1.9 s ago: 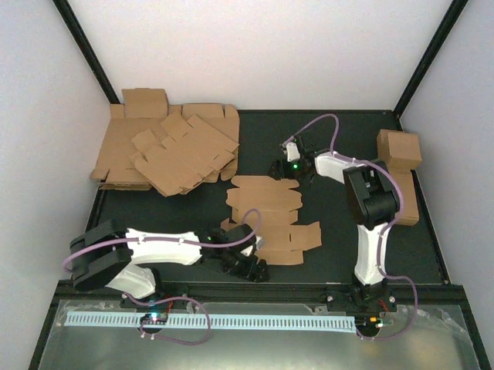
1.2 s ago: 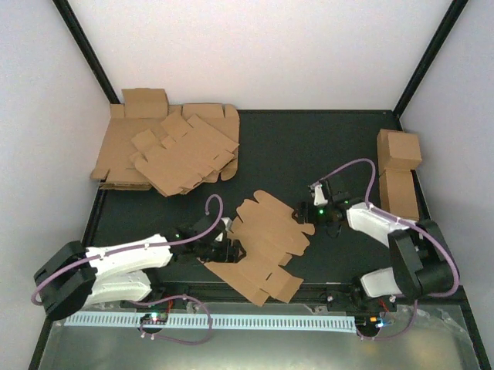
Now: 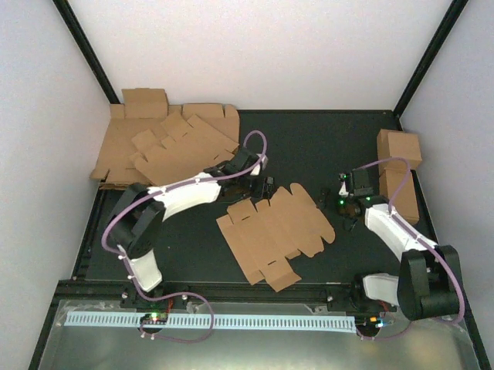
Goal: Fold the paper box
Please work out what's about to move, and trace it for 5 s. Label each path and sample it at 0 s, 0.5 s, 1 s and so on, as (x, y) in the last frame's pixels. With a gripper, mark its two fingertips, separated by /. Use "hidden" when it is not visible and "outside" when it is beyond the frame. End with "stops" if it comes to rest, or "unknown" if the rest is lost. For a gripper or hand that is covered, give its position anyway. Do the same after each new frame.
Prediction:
brown cardboard box blank: (275, 234) (275, 234) (275, 234) (275, 229) (276, 220) (273, 207) (264, 223) (258, 218) (255, 214) stops
left gripper: (272, 191)/(274, 186) (243, 238)/(245, 233) (238, 255)/(239, 250) (239, 240)/(240, 235) (244, 215)/(245, 210) (248, 185)/(250, 180) (253, 197)/(255, 194) (269, 197)/(272, 194) (263, 201)/(266, 198) (257, 206)/(260, 202) (255, 204)/(257, 201)
right gripper: (318, 201)/(319, 206) (309, 202)/(310, 207) (305, 203)/(306, 207) (305, 208)/(306, 213) (304, 215)/(306, 220) (301, 225)/(303, 229) (307, 209)/(309, 214) (302, 203)/(303, 208) (299, 202)/(300, 206) (295, 199)/(295, 204) (287, 191)/(288, 195)

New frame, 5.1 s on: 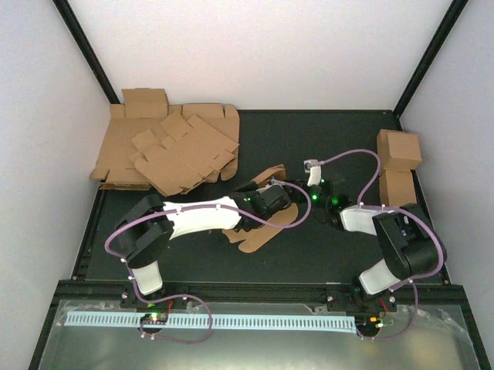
left gripper: (255, 204)/(257, 200) (248, 200)/(250, 196) (247, 192)/(250, 188) (246, 184)/(249, 179) (236, 172)/(237, 167) (240, 183)/(240, 180) (246, 188)/(247, 186) (251, 188)/(252, 185) (252, 188)/(252, 186) (243, 186)/(244, 184) (237, 187)/(239, 184)
right gripper: (286, 190)/(287, 194) (280, 183)/(281, 187) (279, 182)/(280, 187) (278, 182)/(279, 187) (277, 182)/(278, 187) (277, 182)/(278, 187) (273, 181)/(276, 187) stops

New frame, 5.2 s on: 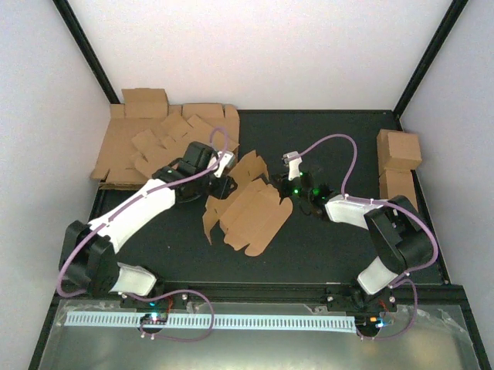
brown cardboard box blank: (248, 207) (249, 207) (249, 207) (247, 210) (245, 215) (245, 224) (245, 223) (239, 223) (243, 229) (247, 235) (251, 237)
left gripper: (235, 189)/(237, 185) (231, 197)/(234, 193) (233, 199)/(236, 195) (235, 198)/(239, 195) (237, 203)/(240, 199) (235, 217)/(239, 213) (235, 208)/(239, 204) (241, 202)/(245, 197) (238, 211)/(242, 207) (232, 221)/(236, 217) (233, 226)/(236, 222)
right gripper: (272, 178)/(274, 184) (264, 179)/(267, 184) (264, 176)/(266, 182) (267, 183)/(269, 189) (269, 189)/(271, 194) (269, 192)/(272, 197) (269, 192)/(271, 197) (269, 191)/(271, 197) (270, 195)/(272, 200) stops

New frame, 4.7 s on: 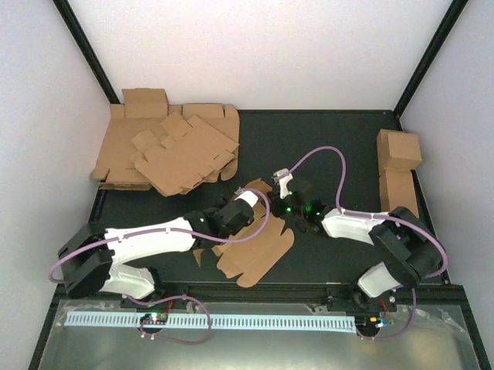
brown cardboard box blank: (249, 236) (254, 238) (261, 244) (262, 250) (265, 249) (270, 248) (260, 244) (244, 236) (241, 234) (238, 234) (235, 233)
left gripper: (230, 223)/(233, 219) (235, 229)/(238, 225) (249, 236)/(251, 232) (252, 241)/(254, 237) (260, 242)/(263, 238) (270, 239)/(274, 235) (250, 213)/(254, 208) (231, 201)/(231, 197) (242, 204)/(242, 201) (234, 196)/(234, 193) (225, 188)/(225, 185)
right gripper: (268, 196)/(271, 201) (272, 200)/(275, 205) (278, 205)/(280, 210) (281, 210)/(283, 216) (284, 210)/(286, 216) (289, 209)/(291, 215) (285, 208)/(288, 213) stops

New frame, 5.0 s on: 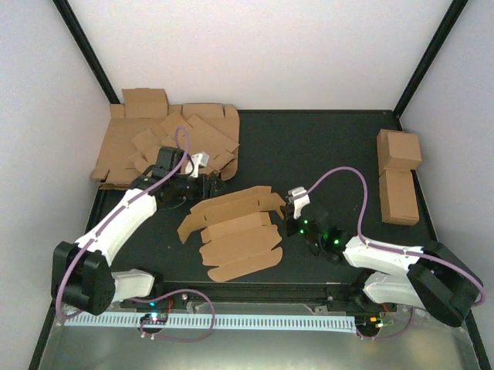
brown cardboard box blank: (235, 233) (235, 237) (259, 247) (263, 249) (258, 247) (254, 245) (254, 245) (253, 245) (251, 242) (241, 226) (242, 223)
left gripper: (225, 187)/(225, 184) (218, 200)/(219, 195) (230, 219)/(231, 215) (237, 215)/(238, 211) (244, 222)/(245, 218) (247, 228)/(248, 224) (240, 228)/(242, 224) (233, 229)/(237, 225) (229, 227)/(233, 223) (229, 216)/(232, 212) (234, 218)/(237, 214)
right gripper: (281, 207)/(284, 213) (280, 207)/(283, 213) (279, 207)/(282, 213) (278, 207)/(281, 213) (276, 208)/(279, 213) (273, 210)/(276, 215) (268, 219)/(271, 223) (263, 228)/(265, 231) (258, 233)/(260, 236) (255, 225)/(257, 228) (259, 225)/(260, 229)

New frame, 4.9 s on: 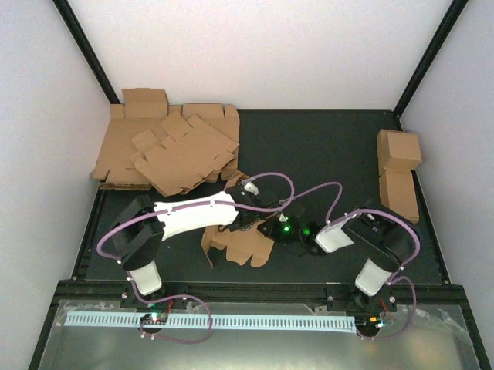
brown cardboard box blank: (242, 223) (246, 222) (246, 222) (247, 227) (249, 231) (253, 231) (252, 231) (252, 230) (251, 228) (248, 220) (248, 216)
left gripper: (233, 218)/(236, 214) (238, 219)/(240, 216) (238, 220)/(240, 216) (232, 225)/(234, 221) (231, 228)/(233, 224) (234, 227)/(236, 223) (236, 227)/(239, 223) (238, 227)/(240, 223) (239, 225)/(241, 221) (239, 219)/(241, 215) (237, 215)/(239, 211)
right gripper: (257, 226)/(259, 230) (269, 218)/(270, 222) (273, 201)/(274, 206) (268, 197)/(269, 201) (268, 199)/(269, 204) (273, 201)/(275, 205) (285, 216)/(287, 221) (288, 231)/(290, 236) (280, 240)/(281, 244) (271, 235)/(272, 239) (277, 219)/(278, 223)

